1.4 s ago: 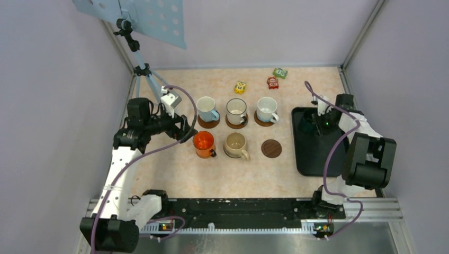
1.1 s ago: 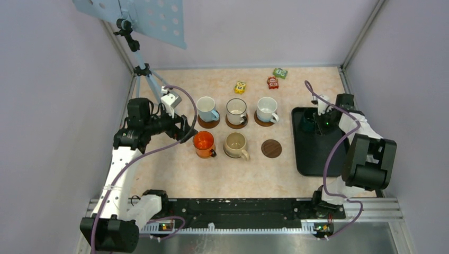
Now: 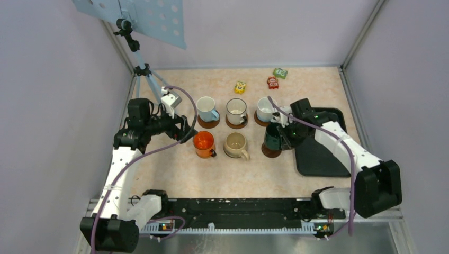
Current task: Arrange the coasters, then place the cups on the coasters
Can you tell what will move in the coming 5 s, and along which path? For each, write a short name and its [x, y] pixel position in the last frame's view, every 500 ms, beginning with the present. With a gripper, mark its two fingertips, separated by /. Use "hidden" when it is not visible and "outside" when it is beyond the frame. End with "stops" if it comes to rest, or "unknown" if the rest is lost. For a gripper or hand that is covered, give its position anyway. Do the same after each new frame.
robot's right gripper: [284, 148]/[285, 147] [283, 153]/[284, 152] [283, 149]/[284, 148] [283, 151]/[284, 150] [281, 155]/[286, 151] [279, 157]/[284, 152] [278, 161]/[285, 154] [294, 137]/[305, 130] [318, 142]/[330, 138] [311, 121]/[323, 118] [308, 107]/[319, 105]

